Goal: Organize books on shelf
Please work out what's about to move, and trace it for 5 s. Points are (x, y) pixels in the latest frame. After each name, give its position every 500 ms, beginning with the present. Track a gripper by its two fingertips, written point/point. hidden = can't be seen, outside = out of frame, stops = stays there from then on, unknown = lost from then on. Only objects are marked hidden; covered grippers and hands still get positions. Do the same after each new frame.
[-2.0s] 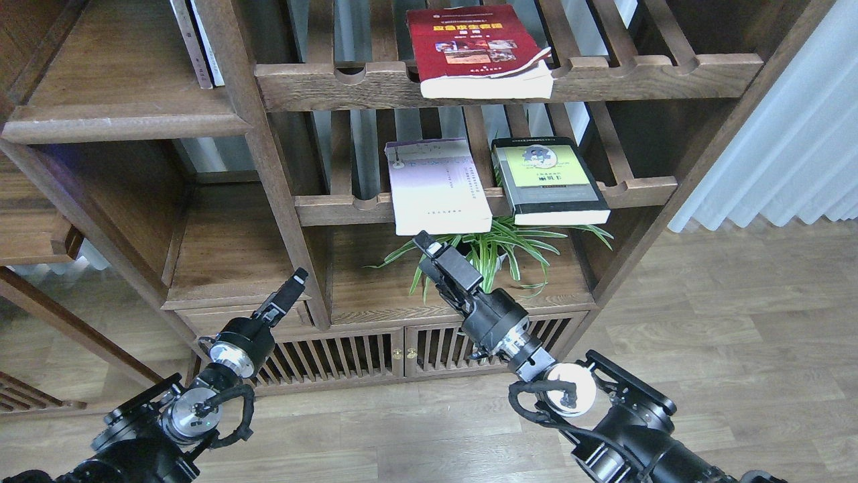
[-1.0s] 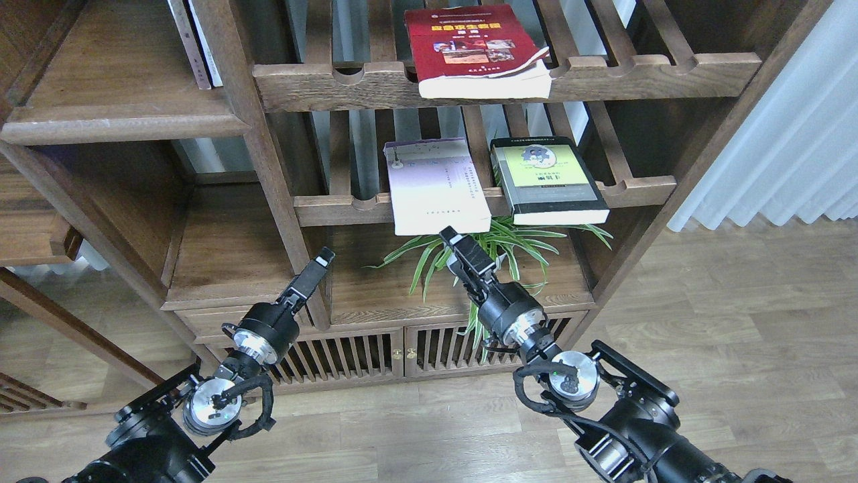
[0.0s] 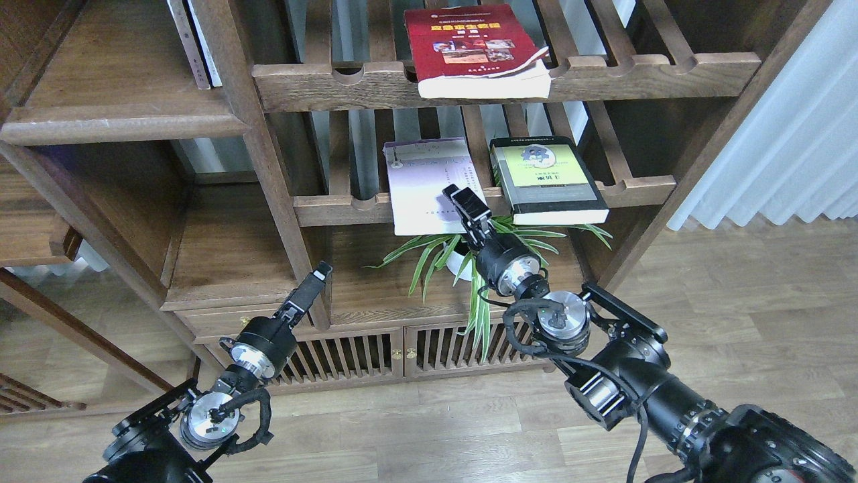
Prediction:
white and lavender book: (437, 186) (431, 185) (413, 185) (405, 241) (386, 274) (372, 288) (372, 300) (369, 307) (355, 307) (340, 306) (329, 279)
robot's left gripper: (298, 265)/(340, 297) (297, 264)/(339, 296) (283, 252)/(332, 272) (338, 249)/(386, 273) (345, 276)/(382, 307) (365, 282)/(371, 287) (369, 289)/(373, 293) (363, 294)/(368, 297) (356, 306)/(359, 309) (336, 297)/(338, 299) (330, 256)/(331, 257)
robot's right gripper: (470, 195)/(441, 213) (454, 197)/(452, 198) (444, 218)/(442, 219) (446, 268)/(444, 269) (411, 297)/(409, 300) (400, 302)/(398, 305) (402, 302)/(396, 309) (430, 287)/(390, 331) (444, 272)/(401, 308) (446, 285)/(404, 319) (457, 286)/(415, 317)

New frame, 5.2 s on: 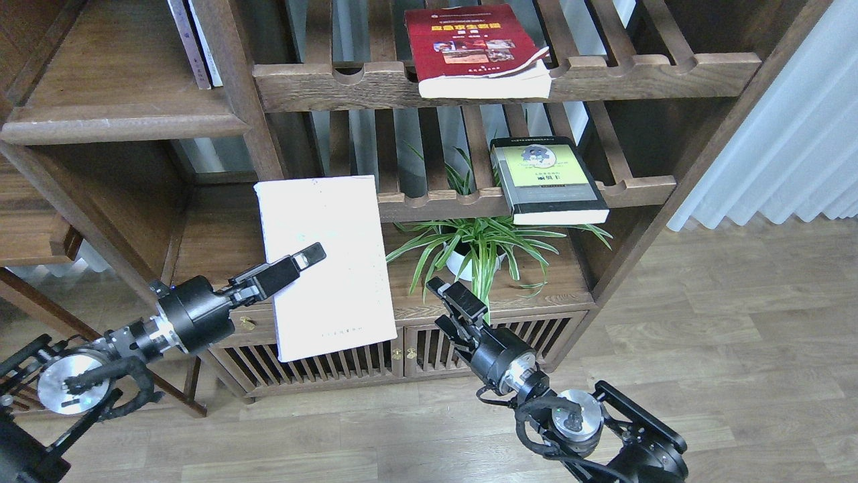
white and lavender book: (326, 267) (278, 207) (205, 147) (123, 99) (69, 71) (22, 48) (27, 19) (61, 9) (51, 4) (44, 0) (76, 2)
robot's left gripper: (323, 249)/(323, 250) (256, 162)/(257, 162) (195, 125)/(196, 126) (88, 52)/(90, 54) (22, 31)/(26, 35) outside outside outside outside outside outside

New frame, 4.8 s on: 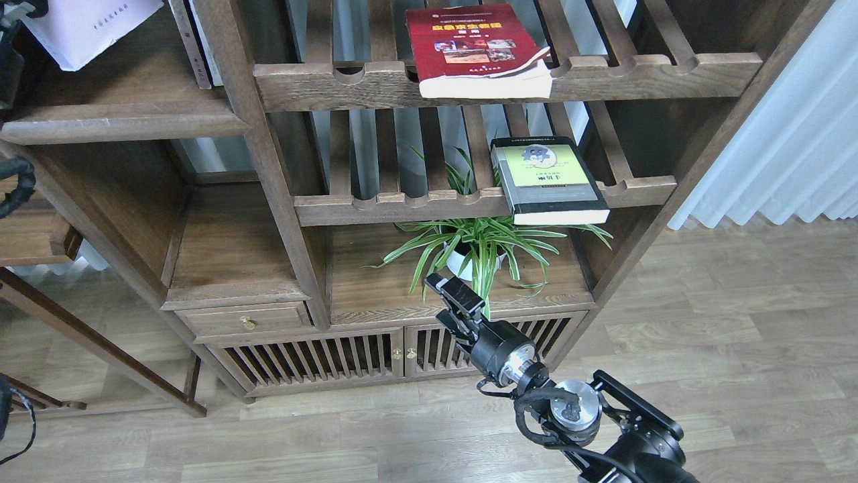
white and lavender book: (74, 1) (80, 4) (98, 10) (113, 21) (119, 30) (122, 32) (127, 32) (134, 32) (124, 32) (118, 34) (114, 35)
robot's left gripper: outside outside outside outside outside outside outside outside outside (99, 21)/(185, 50) (209, 168)/(270, 197)
robot's right gripper: (457, 280)/(416, 313) (459, 279)/(418, 311) (460, 278)/(419, 310) (460, 278)/(419, 310) (460, 279)/(419, 311) (464, 274)/(421, 305) (463, 272)/(421, 303) (466, 269)/(423, 299) (468, 254)/(424, 283) (485, 228)/(438, 254) (506, 203)/(457, 226)

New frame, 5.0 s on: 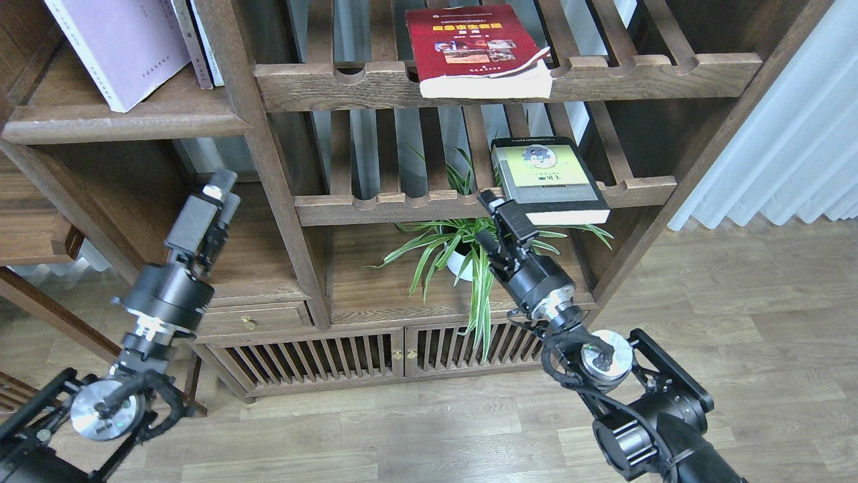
black and green book: (548, 181) (548, 181) (548, 181) (547, 167) (511, 175) (420, 239) (386, 274) (370, 287) (362, 298) stops
robot's left gripper: (210, 169)/(271, 198) (269, 217)/(323, 253) (274, 227)/(327, 263) (273, 231)/(326, 266) (289, 238)/(340, 266) (307, 246)/(354, 279) (313, 259)/(358, 294) (333, 269)/(373, 299) (357, 282)/(362, 286) (363, 287)/(367, 290) (351, 284)/(354, 285)
robot's right gripper: (507, 203)/(457, 226) (569, 200)/(520, 210) (573, 198)/(551, 200) (573, 182)/(571, 182) (536, 194)/(534, 195) (456, 249)/(453, 250) (426, 276)/(423, 277) (404, 293)/(402, 295) (404, 299)/(401, 301) (426, 287)/(387, 319) (469, 263)/(422, 291)

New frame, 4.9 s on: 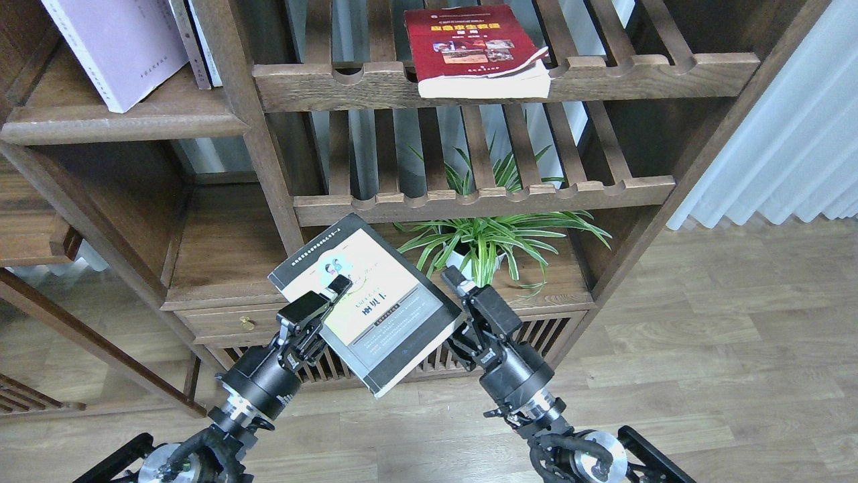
white and lavender book: (114, 35) (114, 35) (114, 35) (114, 35) hidden hidden hidden (102, 65) stops
black and green book: (367, 303) (323, 279) (252, 240) (183, 163) (147, 75) (103, 29) (84, 18) (71, 8) (57, 4) (82, 3) (90, 7)
robot's left gripper: (354, 283)/(357, 285) (309, 255)/(310, 255) (238, 214)/(239, 214) (178, 132)/(178, 132) (122, 2)/(123, 2) outside outside outside outside outside outside
robot's right gripper: (461, 267)/(414, 298) (479, 263)/(431, 288) stops

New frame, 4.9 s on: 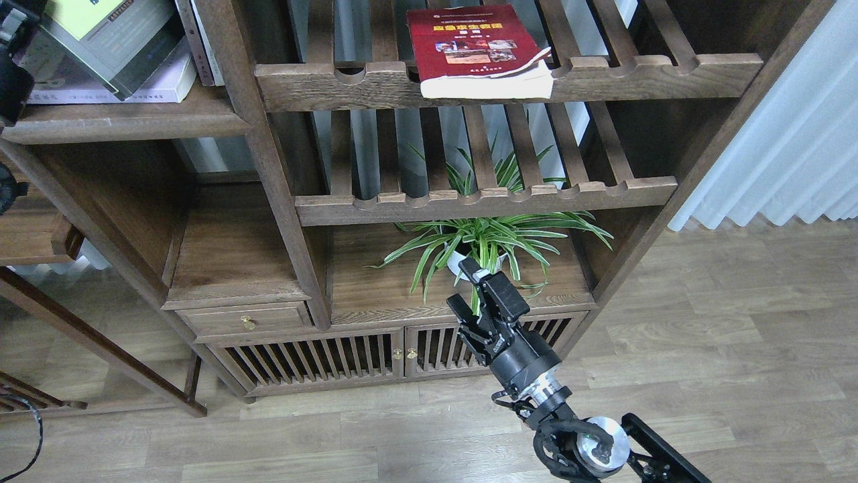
black and green book: (88, 5) (97, 13) (93, 31) (91, 64) (96, 81) stops
robot's left gripper: outside outside outside outside outside outside outside outside (225, 56)/(271, 74) (291, 202)/(335, 222) (295, 243)/(341, 264)
robot's right gripper: (481, 267)/(432, 292) (479, 267)/(431, 292) (479, 268)/(430, 293) (478, 268)/(430, 293) (482, 261)/(433, 285) (482, 260)/(433, 285) (482, 260)/(433, 284) (482, 260)/(433, 285) (485, 258)/(435, 283) (511, 219)/(458, 240) (510, 121)/(450, 146)

